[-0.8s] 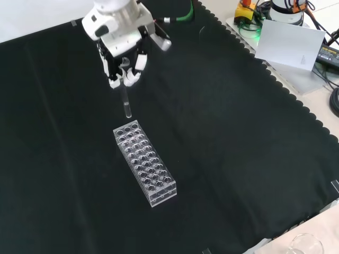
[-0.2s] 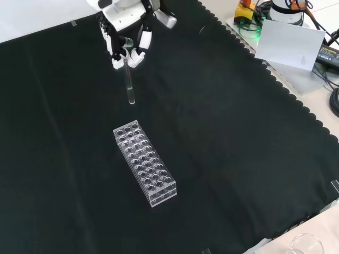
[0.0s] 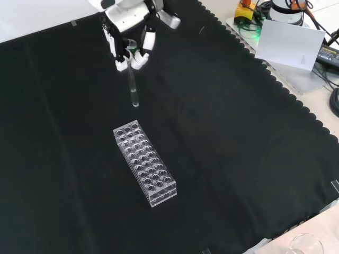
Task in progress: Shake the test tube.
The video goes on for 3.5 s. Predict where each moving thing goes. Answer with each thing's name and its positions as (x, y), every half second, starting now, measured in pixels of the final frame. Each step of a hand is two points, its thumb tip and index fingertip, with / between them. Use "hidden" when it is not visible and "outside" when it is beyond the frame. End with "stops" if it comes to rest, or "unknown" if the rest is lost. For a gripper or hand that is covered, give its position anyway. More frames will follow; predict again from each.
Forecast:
clear glass test tube: (132, 75) (159, 93) (137, 74) (117, 51) (122, 58) (149, 83) (165, 95) (125, 65)
white five-fingered robot hand: (135, 66)/(124, 68) (162, 83)/(151, 86) (141, 65)/(131, 67) (121, 45)/(112, 44) (127, 51)/(117, 50) (154, 73)/(144, 76) (171, 85)/(161, 89) (131, 59)/(121, 60)

